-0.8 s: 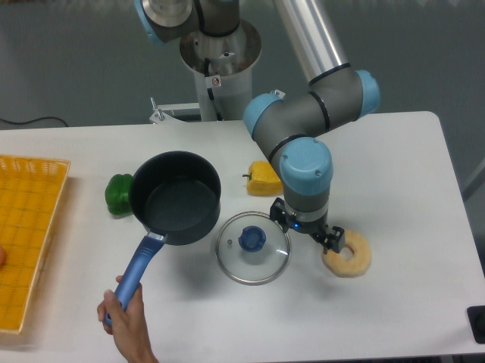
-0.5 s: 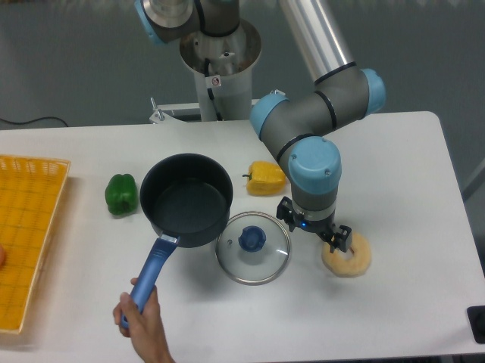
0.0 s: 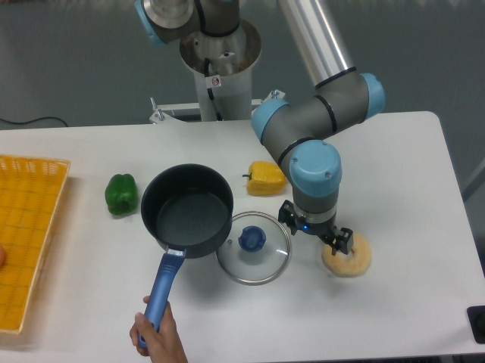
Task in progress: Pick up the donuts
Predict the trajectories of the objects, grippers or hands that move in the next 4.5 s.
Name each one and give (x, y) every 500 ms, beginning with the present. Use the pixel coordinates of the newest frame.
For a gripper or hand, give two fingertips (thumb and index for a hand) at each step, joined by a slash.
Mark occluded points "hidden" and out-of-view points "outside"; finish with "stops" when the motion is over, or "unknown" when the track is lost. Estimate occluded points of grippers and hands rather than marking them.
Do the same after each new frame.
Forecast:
pale glazed donut: (347, 254) (347, 254) (347, 254) (347, 254) (348, 254) (350, 255) (351, 255) (354, 255) (337, 244) (316, 225)
dark saucepan with blue handle: (184, 222) (184, 223) (188, 225) (194, 225) (197, 223) (194, 218) (187, 216) (172, 222) (162, 227) (161, 228)
human hand: (139, 315)/(146, 299) (142, 318)/(149, 301) (139, 321)/(148, 304) (143, 317)/(151, 302) (147, 315)/(156, 298) (154, 312)/(161, 290) (166, 313)/(170, 287) (177, 321)/(175, 294) (172, 329)/(169, 299) (170, 328)/(167, 299)
gripper: (334, 251)/(297, 233) (345, 253)/(308, 236) (377, 242)/(339, 229) (395, 244)/(354, 237) (391, 252)/(351, 247) (384, 251)/(348, 246) (377, 251)/(357, 249) (372, 251)/(365, 250) (362, 240)/(355, 238) (336, 223)/(329, 219)

